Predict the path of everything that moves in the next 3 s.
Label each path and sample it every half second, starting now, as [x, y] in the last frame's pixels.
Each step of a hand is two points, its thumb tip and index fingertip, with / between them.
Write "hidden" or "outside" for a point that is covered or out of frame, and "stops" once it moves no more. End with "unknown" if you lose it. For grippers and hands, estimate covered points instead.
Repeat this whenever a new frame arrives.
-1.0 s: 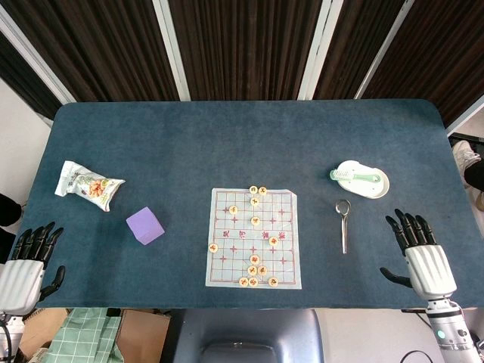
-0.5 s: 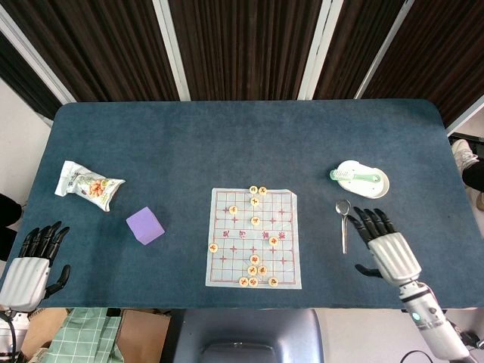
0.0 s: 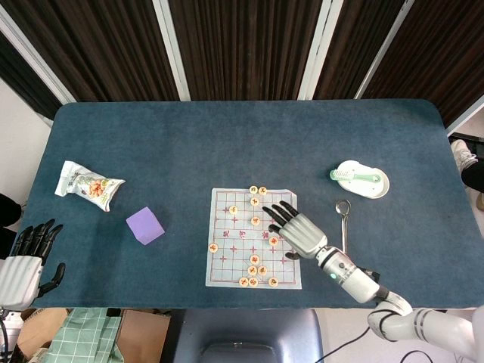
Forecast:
round wooden xiangqi piece with red character: [273, 241] [273, 241] [272, 240] [270, 239] [275, 240] [289, 258] [291, 260]
right robot hand: [287, 255]/[270, 229] [277, 247]/[265, 231] [277, 245]/[267, 229] [274, 244]/[265, 230] [278, 245]/[269, 231] [293, 262]/[284, 248] [296, 264]/[287, 251]

